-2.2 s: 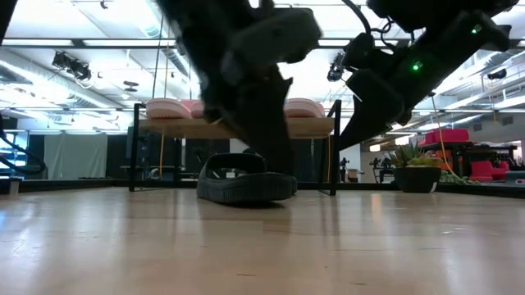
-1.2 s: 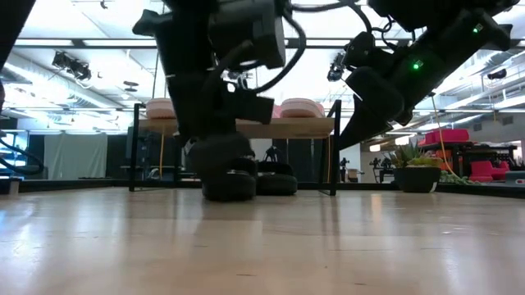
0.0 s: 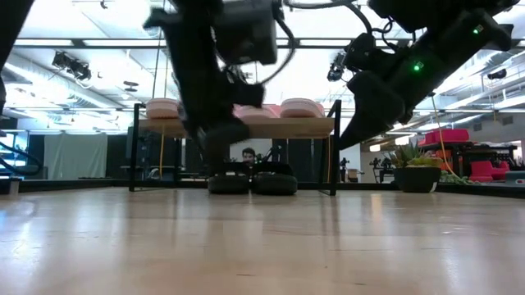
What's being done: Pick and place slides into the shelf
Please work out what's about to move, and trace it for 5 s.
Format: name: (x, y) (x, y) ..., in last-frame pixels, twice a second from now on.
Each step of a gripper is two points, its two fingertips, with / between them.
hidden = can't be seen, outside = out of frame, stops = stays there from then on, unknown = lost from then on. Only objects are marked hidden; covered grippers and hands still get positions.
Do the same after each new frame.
wooden shelf with black legs: (235, 135) (235, 135) (231, 135) (225, 135) (219, 135) (209, 135) stops
pink slide sandal: (168, 109) (168, 109) (164, 109) (158, 109) (153, 109) (143, 108) stops
robot's left gripper: (221, 172)/(221, 172) (154, 116)/(154, 116) (146, 99)/(146, 99) (146, 98)/(146, 99) (145, 98)/(146, 99) (151, 95)/(152, 96) (156, 94)/(156, 94) (159, 95)/(160, 95) (147, 89)/(147, 90) (152, 14)/(155, 12) (116, 11)/(117, 8)
robot's right gripper: (339, 147)/(339, 147) (356, 136)/(356, 136) (340, 132)/(340, 132) (327, 138)/(327, 138) (315, 136)/(315, 136) (310, 131)/(310, 131) (303, 127)/(303, 127) (327, 124)/(327, 124) (379, 30)/(379, 31) (412, 2)/(412, 3) outside

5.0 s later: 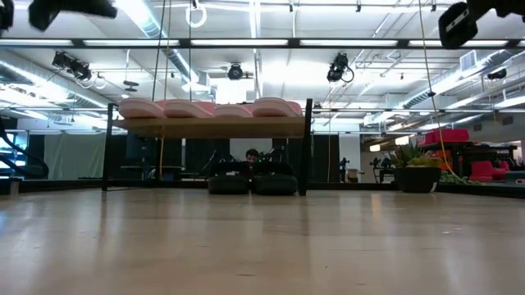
robot's left gripper: (116, 11)/(117, 8) (104, 54)/(105, 52) (104, 58)/(104, 55) (106, 50)/(107, 47) (104, 79)/(104, 77) (93, 66)/(92, 64) (71, 48)/(69, 45) (71, 48)/(68, 44) (60, 36)/(57, 34) (98, 56)/(97, 54) (115, 75)/(117, 74)
robot's right gripper: outside (438, 24)/(437, 25) (441, 31)/(440, 32) (442, 41)/(441, 42) stops

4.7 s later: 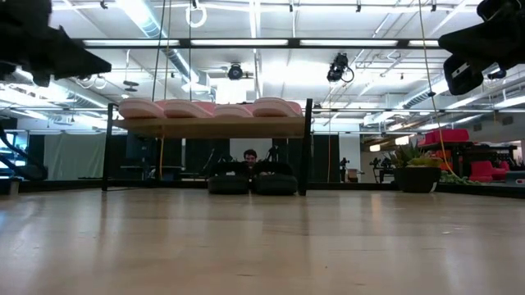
robot's left gripper: (110, 65)/(110, 64) (115, 78)/(116, 78) (109, 84)/(111, 84) (110, 102)/(112, 102) (146, 74)/(146, 74) (138, 68)/(135, 68) (144, 72)/(142, 71) (142, 79)/(141, 77) stops

